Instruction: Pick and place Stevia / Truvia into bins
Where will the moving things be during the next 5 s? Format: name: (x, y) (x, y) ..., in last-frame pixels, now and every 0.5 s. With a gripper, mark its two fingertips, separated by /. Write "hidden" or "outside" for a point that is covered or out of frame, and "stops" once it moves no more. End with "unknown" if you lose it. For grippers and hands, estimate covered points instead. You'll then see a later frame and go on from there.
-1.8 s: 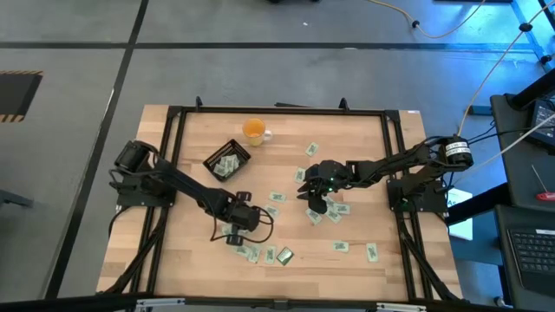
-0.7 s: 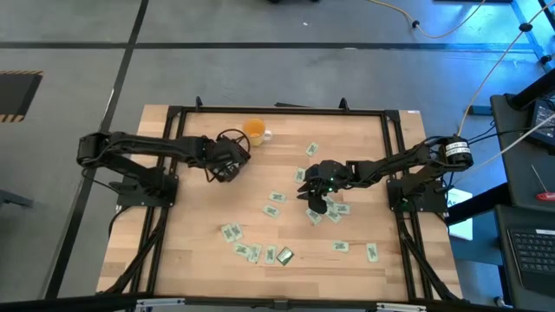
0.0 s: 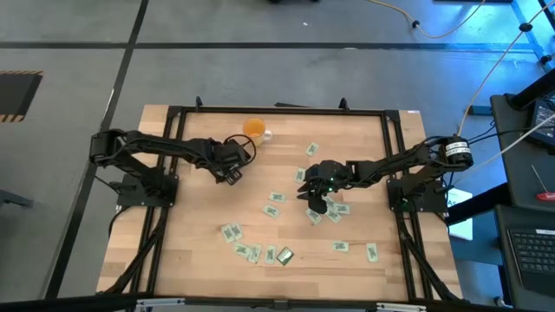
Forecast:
green and white sweetener packet: (236, 231) (236, 231) (236, 231) hidden hidden hidden hidden hidden hidden (227, 162) (227, 162)
robot's left gripper: (227, 161)/(228, 163) (235, 177)/(236, 180) (240, 211)/(239, 215) (239, 227)/(238, 230) (236, 227)/(236, 230) (235, 224)/(235, 224) (236, 177)/(236, 177) (226, 161)/(226, 161) (224, 161)/(225, 162) (237, 172)/(238, 175) (240, 218)/(238, 221)

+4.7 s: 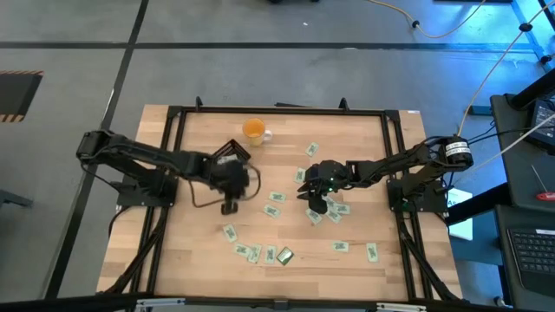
robot's left gripper: (245, 194)/(245, 196) (238, 221)/(237, 225) (232, 228)/(231, 232) (230, 230)/(229, 231) (235, 196)/(235, 196) (231, 161)/(231, 161) (230, 157)/(230, 157) (228, 156)/(229, 157) (229, 155)/(231, 157) (240, 157)/(242, 159) (244, 156)/(245, 158)
robot's right gripper: (297, 198)/(298, 192) (297, 198)/(298, 192) (297, 198)/(298, 192) (297, 198)/(298, 192) (297, 198)/(298, 192) (297, 198)/(298, 192) (297, 198)/(298, 192) (297, 198)/(298, 192) (297, 198)/(298, 192) (287, 184)/(289, 178) (309, 158)/(314, 153)

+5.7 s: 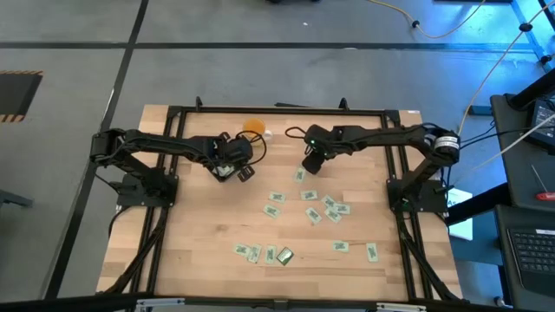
green and white sweetener packet: hidden hidden hidden hidden hidden hidden hidden (285, 209) (284, 226) (282, 224) (279, 220)
robot's left gripper: (244, 155)/(246, 157) (244, 155)/(246, 157) (245, 154)/(246, 157) (244, 154)/(246, 156) (244, 154)/(246, 156) (244, 153)/(246, 156) (248, 156)/(250, 159) (273, 209)/(271, 212) (272, 219)/(270, 222) (272, 218)/(271, 221) (277, 213)/(275, 216)
robot's right gripper: (314, 156)/(318, 152) (311, 157)/(315, 153) (309, 154)/(313, 150) (309, 152)/(314, 148) (309, 154)/(313, 150) (311, 153)/(312, 153) (301, 166)/(301, 166) (289, 211)/(289, 211) (288, 230)/(287, 230) (285, 228)/(285, 228) (282, 223)/(282, 223)

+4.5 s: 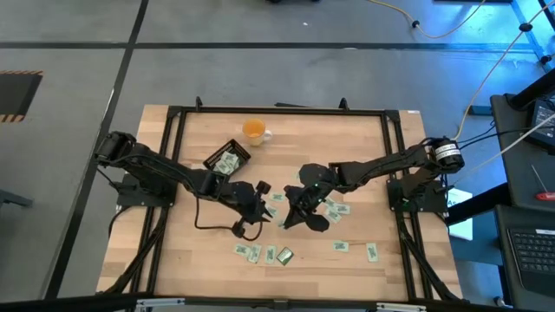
robot's left gripper: (272, 218)/(271, 221) (277, 213)/(275, 216) (279, 212)/(277, 216) (278, 216)/(276, 219) (277, 215)/(277, 215) (263, 185)/(263, 185) (233, 160)/(233, 160) (230, 158)/(230, 158) (229, 157)/(230, 159) (231, 155)/(232, 157) (238, 154)/(239, 156)
robot's right gripper: (285, 228)/(285, 228) (282, 223)/(282, 223) (282, 223)/(282, 223) (281, 221)/(281, 221) (281, 221)/(281, 220) (293, 219)/(293, 213) (293, 217)/(293, 211) (294, 217)/(293, 211) (298, 221)/(298, 216) (332, 227)/(334, 222) (342, 237)/(346, 231)

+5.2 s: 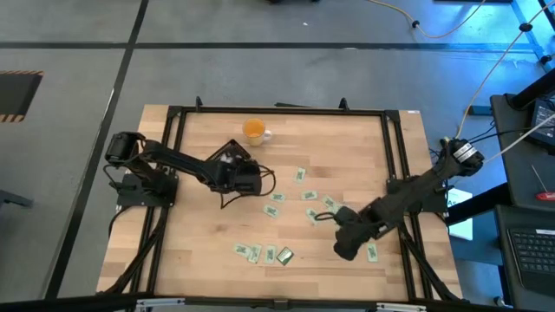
green and white sweetener packet: (372, 252) hidden hidden hidden hidden hidden hidden hidden (333, 247) (306, 253) (297, 250)
robot's left gripper: (249, 162)/(250, 164) (279, 204)/(278, 205) (279, 210)/(278, 212) (279, 210)/(278, 212) (279, 210)/(278, 212) (279, 210)/(278, 212) (279, 210)/(278, 212) (279, 210)/(278, 212) (284, 212)/(283, 214) (281, 236)/(278, 238) (288, 237)/(284, 242)
robot's right gripper: (349, 244)/(353, 239) (367, 250)/(372, 245) (367, 253)/(373, 248) (368, 252)/(371, 250) (370, 251)/(372, 250) (368, 253)/(373, 250) (372, 250)/(374, 248) (371, 249)/(371, 249) (332, 246)/(332, 246) (303, 254)/(303, 254) (295, 252)/(295, 252)

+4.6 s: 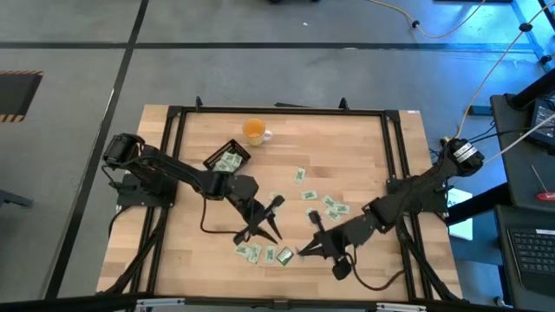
green and white sweetener packet: (300, 254) (297, 250) (293, 245) (290, 241) (290, 239) hidden hidden hidden hidden hidden hidden
robot's left gripper: (282, 239)/(278, 243) (289, 236)/(284, 241) (289, 236)/(284, 241) (286, 238)/(286, 239) (290, 217)/(290, 217) (260, 169)/(260, 169) (237, 163)/(237, 163) (234, 160)/(235, 162) (234, 160)/(235, 162) (235, 164)/(236, 166) (237, 165)/(237, 166)
robot's right gripper: (300, 255)/(300, 255) (293, 248)/(293, 248) (290, 241)/(290, 241) (290, 241)/(290, 241) (302, 241)/(299, 235) (317, 239)/(316, 234) (317, 239)/(317, 233) (324, 250)/(323, 244) (330, 251)/(331, 245) (334, 248)/(334, 243) (335, 244)/(335, 244)

